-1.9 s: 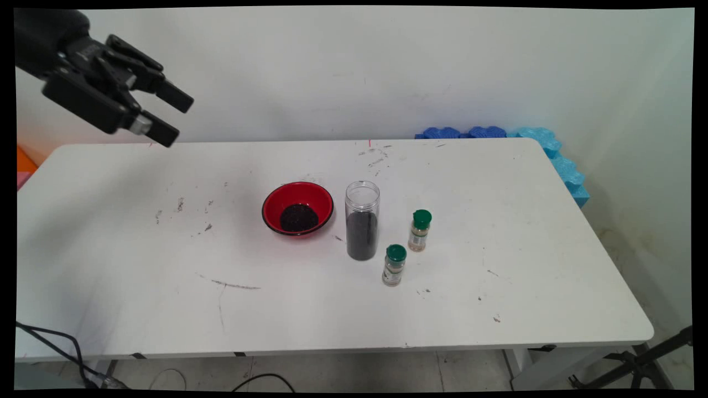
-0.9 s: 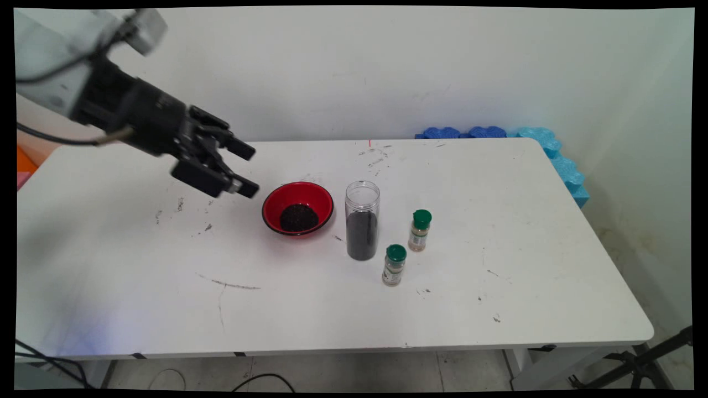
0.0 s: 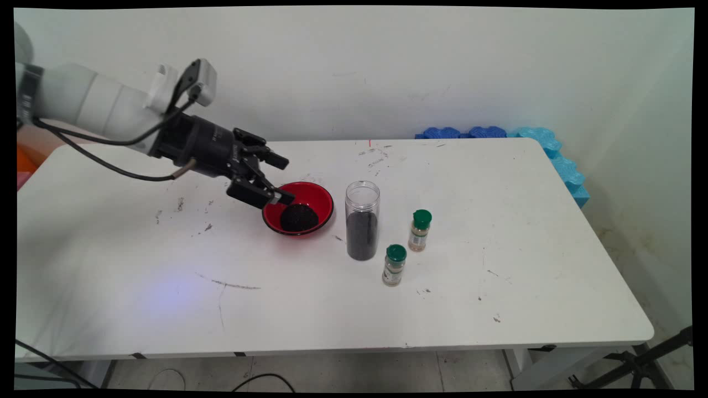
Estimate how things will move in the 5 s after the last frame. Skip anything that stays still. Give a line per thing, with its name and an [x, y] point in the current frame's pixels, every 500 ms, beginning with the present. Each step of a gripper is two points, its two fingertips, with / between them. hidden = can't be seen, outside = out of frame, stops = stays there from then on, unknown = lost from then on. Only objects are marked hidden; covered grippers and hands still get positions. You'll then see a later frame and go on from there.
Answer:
clear jar of dark grains: [362, 221] [362, 221] [362, 221] [362, 221] [364, 222] [350, 217] [331, 210] [306, 196] [290, 173] [279, 178] [282, 194]
black robot gripper: [292, 200]/[287, 165] [320, 208]/[311, 173] [347, 220]/[338, 185] [361, 226]/[353, 192] [370, 227]/[365, 200] [357, 220]/[353, 197] [338, 210]/[334, 189] [312, 195]/[309, 175] [296, 166]/[292, 153] [287, 166]/[283, 162] [291, 179]/[285, 180]

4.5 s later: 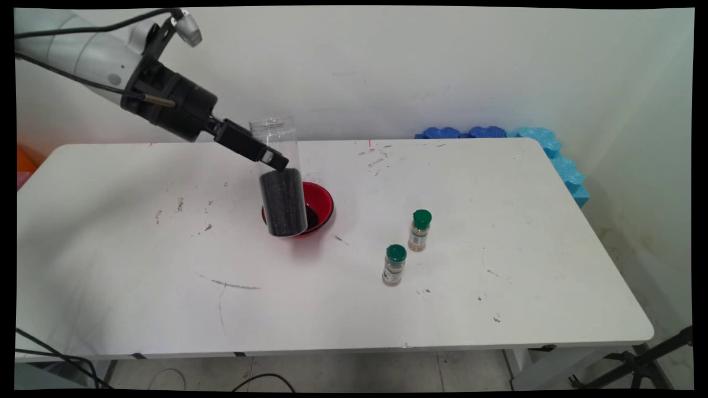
clear jar of dark grains: [279, 177] [282, 193] [290, 202] [296, 208] [303, 208] [310, 209] [313, 204] [317, 200] [320, 193] [322, 187] [325, 180]
black robot gripper: [287, 165]/[283, 160] [291, 178]/[285, 179] [298, 185]/[287, 192] [305, 187]/[287, 200] [310, 185]/[289, 206] [315, 183]/[292, 211] [314, 180]/[295, 211] [314, 177]/[298, 210] [316, 172]/[303, 206] [316, 168]/[308, 202] [318, 163]/[311, 197]

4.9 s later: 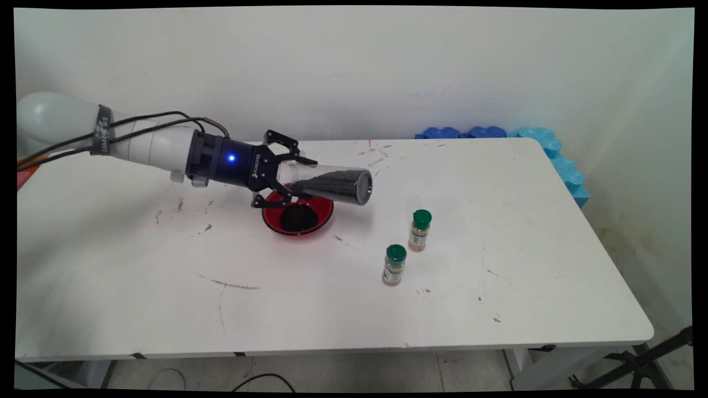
clear jar of dark grains: [324, 181] [327, 174] [330, 169] [332, 164] [333, 163] [334, 164] [332, 167] [331, 167] [331, 165] [331, 163] [337, 157]
black robot gripper: [317, 164]/[311, 198] [319, 157]/[315, 192] [320, 153]/[318, 187] [322, 148]/[321, 183] [324, 148]/[323, 182] [324, 148]/[323, 182] [325, 147]/[319, 181] [327, 144]/[318, 174] [330, 141]/[319, 165] [333, 137]/[320, 155] [341, 134]/[329, 144]

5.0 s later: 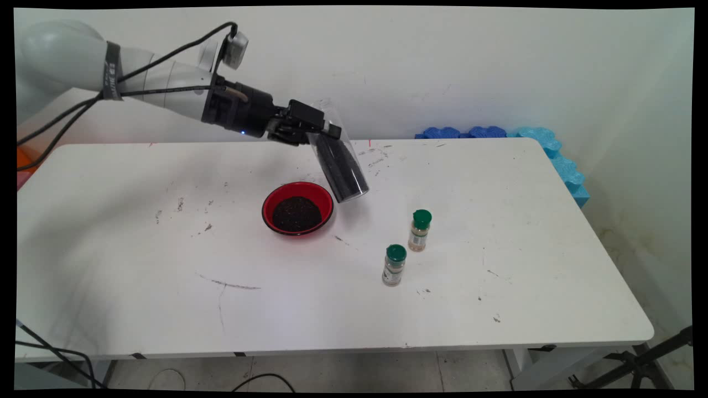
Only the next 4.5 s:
clear jar of dark grains: [337, 157] [343, 139] [345, 132] [349, 133] [353, 135] [357, 152] [362, 179] [367, 202] [370, 212] [373, 216]
black robot gripper: [341, 134]/[329, 144] [351, 129]/[342, 124] [354, 130]/[346, 113] [357, 135]/[350, 115] [360, 139]/[355, 117] [365, 156]/[359, 134] [370, 184]/[363, 161] [375, 206]/[369, 183] [379, 216]/[371, 193] [382, 222]/[373, 196]

